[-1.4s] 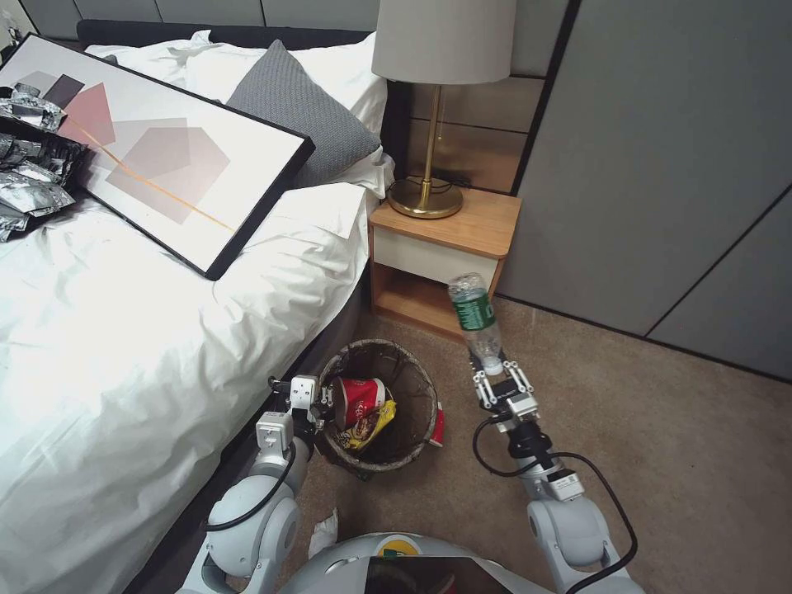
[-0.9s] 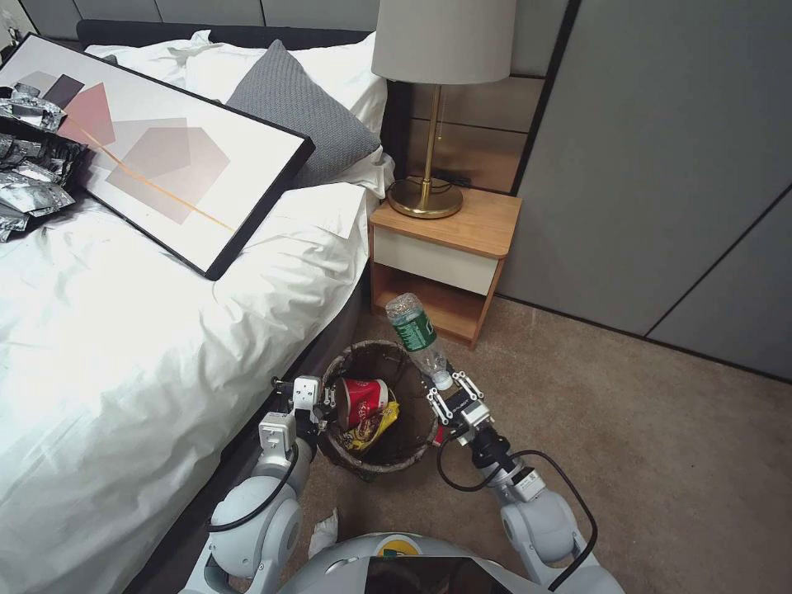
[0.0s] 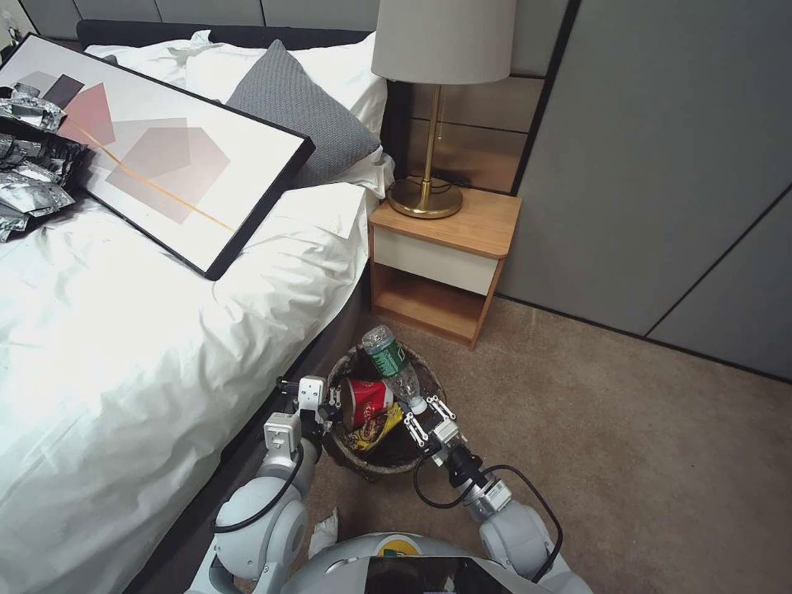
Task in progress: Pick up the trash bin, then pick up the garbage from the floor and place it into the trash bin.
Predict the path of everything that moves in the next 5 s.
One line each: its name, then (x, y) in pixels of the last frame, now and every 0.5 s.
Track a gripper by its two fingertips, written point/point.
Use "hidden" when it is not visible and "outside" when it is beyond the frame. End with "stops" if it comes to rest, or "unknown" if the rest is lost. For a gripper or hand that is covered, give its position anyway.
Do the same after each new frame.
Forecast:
clear plastic bottle with green label: (392, 365) (393, 378) (393, 391) (394, 403) (394, 401) (396, 401) (398, 400) (399, 399) (400, 398) stops
crushed red paper cup: hidden hidden hidden hidden (428, 423) hidden (432, 424) (432, 424) (446, 427) (457, 429) (457, 429)
crumpled white tissue: (323, 535) (323, 535) (323, 535) (323, 535) (323, 535) (323, 535) (325, 534) (325, 533) (337, 528) (345, 525) (345, 525)
robot's right gripper: (405, 382)/(393, 391) (407, 386)/(385, 404) (417, 383)/(378, 416) (432, 360)/(389, 389) (521, 343)/(468, 350) (526, 347)/(474, 354) (526, 345)/(474, 351) (525, 343)/(473, 350) (524, 342)/(472, 348) (523, 341)/(471, 348) (528, 338)/(476, 343)

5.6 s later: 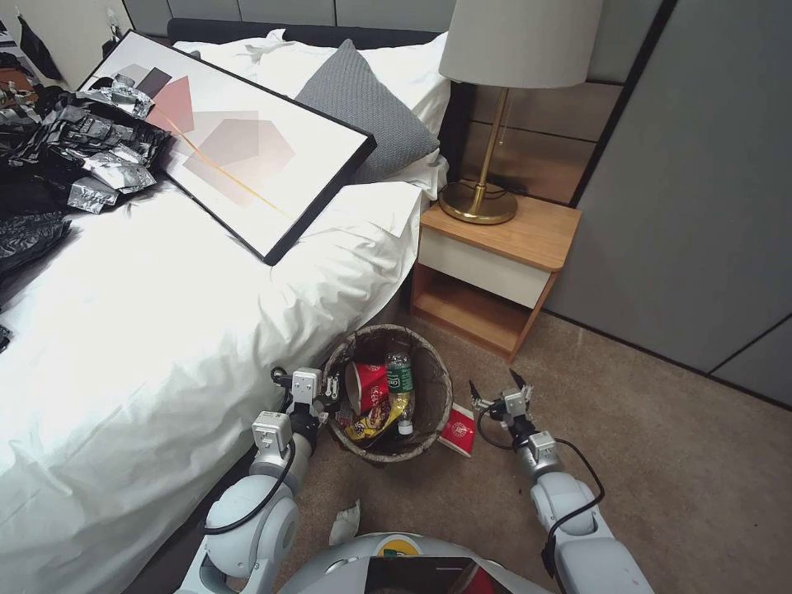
crushed red paper cup: (458, 429) (458, 428) (458, 427) (458, 423) (454, 420) (454, 416) (459, 397) (468, 348) (413, 321) (381, 370) (387, 381)
robot's right gripper: (508, 369)/(469, 380) (484, 380)/(454, 400) (481, 382)/(453, 404) (469, 393)/(447, 416) (457, 400)/(448, 409) (454, 404)/(453, 405) (461, 392)/(460, 392) (481, 343)/(480, 344) (436, 317)/(435, 318) (402, 363)/(400, 365) (410, 361)/(400, 370)

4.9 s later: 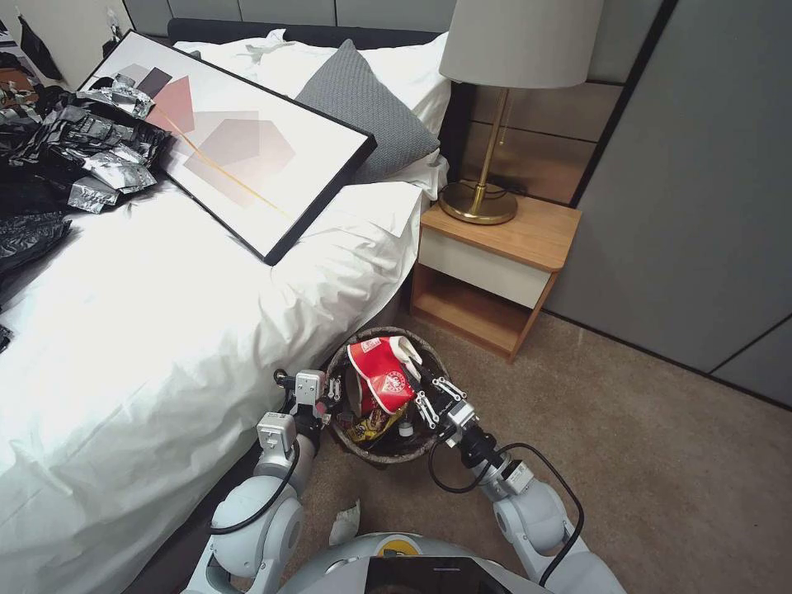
crushed red paper cup: (385, 372) (394, 417) stops
crumpled white tissue: (345, 525) (345, 525) (345, 525) (345, 525) (345, 523) (346, 511) (350, 475) (351, 464) (351, 463) (352, 463) (360, 461)
robot's right gripper: (408, 363)/(402, 368) (420, 353)/(393, 376) (454, 323)/(407, 350) (513, 338)/(461, 349) (515, 345)/(465, 354) (514, 342)/(464, 352) (513, 341)/(464, 351) (513, 339)/(464, 350) (517, 336)/(467, 346) stops

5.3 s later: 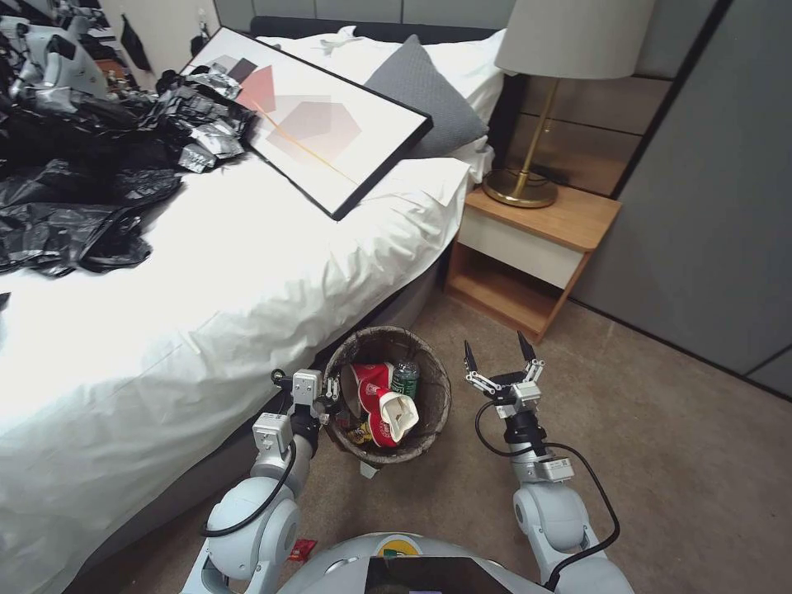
round brown trash bin: (387, 395) (392, 395) (396, 404) (397, 411) stops
clear plastic bottle with green label: (403, 397) (410, 396) (416, 403) (417, 410) stops
crushed red paper cup: (394, 420) (400, 419) (406, 427) (407, 434) stops
crumpled white tissue: (370, 459) (399, 459) (426, 462) (445, 467) (457, 471) (468, 475) stops
robot's left gripper: (339, 360)/(342, 361) (339, 362)/(342, 362) (340, 364)/(343, 364) (343, 380)/(346, 381) (343, 374)/(346, 375) stops
robot's right gripper: (516, 332)/(466, 342) (516, 331)/(466, 341) (517, 329)/(466, 339) (518, 329)/(468, 338) (527, 335)/(477, 343) (524, 376)/(476, 383) (517, 436)/(474, 440) (506, 453)/(466, 455) (501, 464)/(463, 468) (500, 466)/(462, 471) (493, 470)/(456, 476)

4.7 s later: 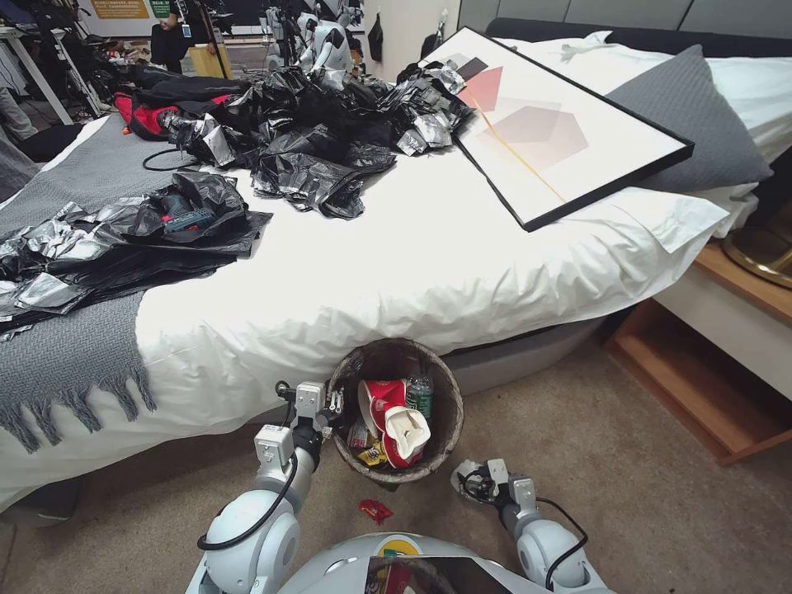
crumpled white tissue: (468, 475) (468, 475) (472, 473) (475, 470) (485, 443) (480, 359) (426, 368) (404, 391) (377, 400) (363, 403) (363, 407)
robot's right gripper: (499, 468)/(462, 474) (487, 470)/(451, 476) (479, 474)/(462, 477) (472, 473)/(472, 473) (480, 447)/(480, 447) (492, 388)/(492, 388) (435, 341)/(435, 341) (393, 398)/(389, 401) (407, 387)/(381, 409) (422, 376)/(380, 410) (478, 332)/(425, 353)

